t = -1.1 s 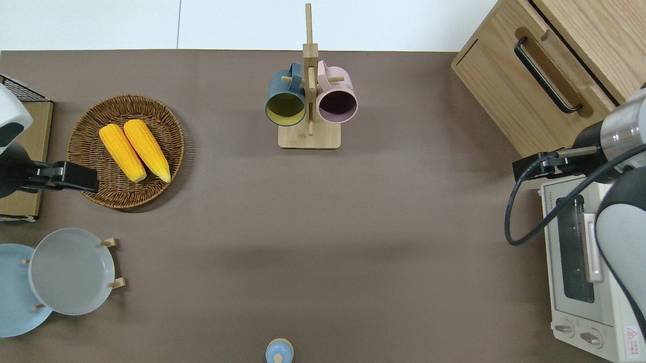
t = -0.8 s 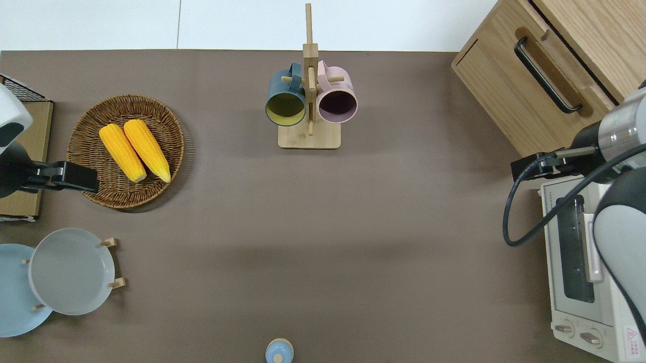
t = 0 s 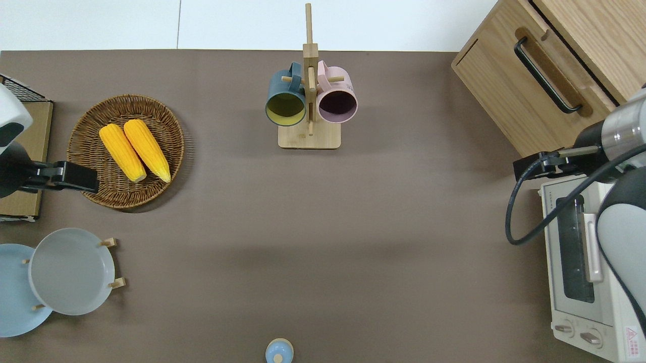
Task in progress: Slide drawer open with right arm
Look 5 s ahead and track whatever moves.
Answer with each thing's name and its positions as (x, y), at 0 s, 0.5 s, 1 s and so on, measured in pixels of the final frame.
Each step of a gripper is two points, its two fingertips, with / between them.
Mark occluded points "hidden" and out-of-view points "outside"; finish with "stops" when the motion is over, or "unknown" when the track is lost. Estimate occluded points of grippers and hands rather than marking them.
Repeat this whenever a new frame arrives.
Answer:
wooden drawer with black handle: (610, 38) (610, 38) (610, 38) (610, 38) (610, 38) (610, 38) (610, 38) (610, 38) (610, 38) (610, 38) (594, 48)
right gripper: (515, 165)/(518, 177) (513, 165)/(516, 177) (497, 167)/(500, 179) (546, 132)/(542, 142) (565, 108)/(558, 116) (541, 100)/(534, 108) (542, 79)/(535, 87) (553, 63)/(545, 73) (559, 58)/(551, 70) (559, 63)/(552, 71) (538, 78)/(533, 83)

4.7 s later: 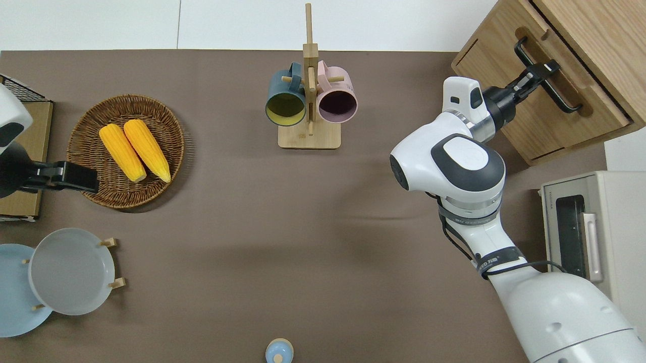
wooden drawer with black handle: (610, 38) (586, 53) (552, 76) (521, 97) (511, 104) (506, 108) stops
right gripper: (557, 66)/(552, 72) (529, 84)/(524, 89) (490, 110)/(486, 115) (457, 132)/(453, 137) (445, 138)/(441, 144) (437, 141)/(434, 148) (426, 146)/(423, 153) (443, 172)/(438, 180) (478, 179)/(473, 189) (456, 184)/(458, 194) (531, 162)/(533, 175)

